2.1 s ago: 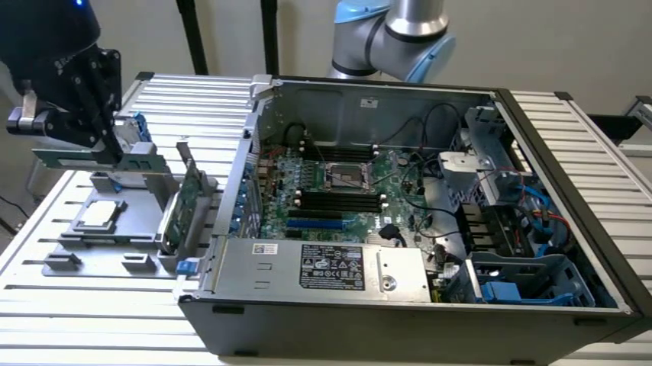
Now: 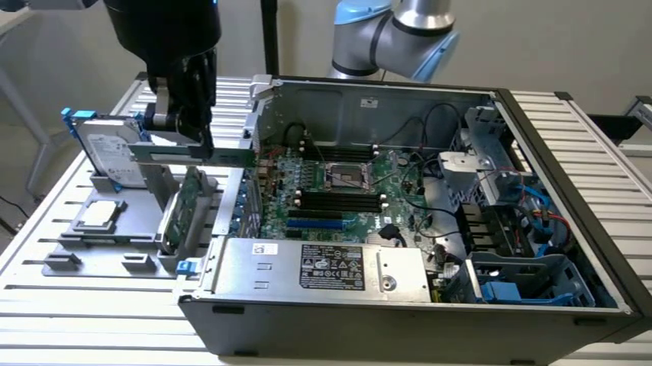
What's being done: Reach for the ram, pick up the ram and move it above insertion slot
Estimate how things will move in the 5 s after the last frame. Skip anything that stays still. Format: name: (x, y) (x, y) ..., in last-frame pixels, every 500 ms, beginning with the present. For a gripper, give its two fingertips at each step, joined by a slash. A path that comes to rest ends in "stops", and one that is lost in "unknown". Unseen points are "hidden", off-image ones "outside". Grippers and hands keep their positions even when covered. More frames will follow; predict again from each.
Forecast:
green RAM stick: (193, 156) (215, 155) (236, 154) (258, 153) (276, 150) (292, 147) (308, 144) (323, 140) (331, 134) (336, 130) (339, 127)
gripper: (209, 152)/(209, 154) (231, 151)/(231, 153) (253, 150)/(253, 152) (275, 150)/(274, 152) (295, 148)/(295, 150) (312, 145)/(312, 147) (327, 141)/(327, 143) (338, 137)/(338, 138) (346, 131)/(346, 133) (350, 127)/(350, 128) (353, 123)/(353, 125)

